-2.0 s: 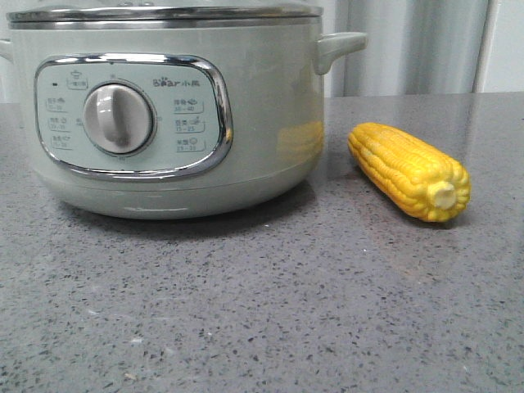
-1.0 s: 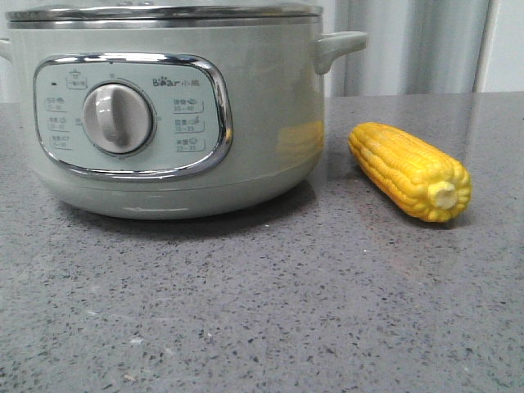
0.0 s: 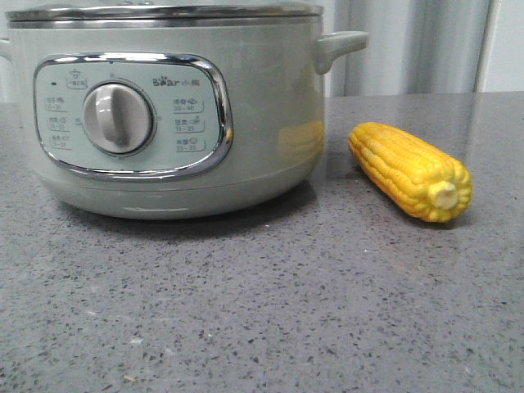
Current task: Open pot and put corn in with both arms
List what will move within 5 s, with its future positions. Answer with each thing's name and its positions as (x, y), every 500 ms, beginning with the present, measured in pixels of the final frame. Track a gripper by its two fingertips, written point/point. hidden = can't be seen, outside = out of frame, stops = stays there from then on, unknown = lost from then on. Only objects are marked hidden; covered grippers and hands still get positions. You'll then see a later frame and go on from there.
glass pot lid: (165, 10) (165, 10) (165, 10) (165, 10) (165, 10) (165, 10) (165, 10) hidden hidden hidden (7, 154)

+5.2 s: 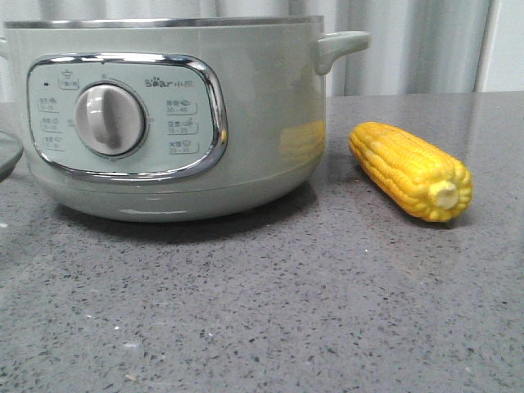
glass pot lid: (7, 154) (11, 172) (15, 187) stops
yellow corn cob: (410, 171) (410, 171) (410, 171) (410, 171) (410, 171) (410, 171) (411, 171) (447, 137) (506, 79) hidden (224, 14)
right gripper: outside outside outside outside outside (402, 111)/(477, 124) (389, 157)/(467, 160) (432, 155)/(484, 153) (519, 100)/(522, 102) outside (178, 7)/(256, 7)

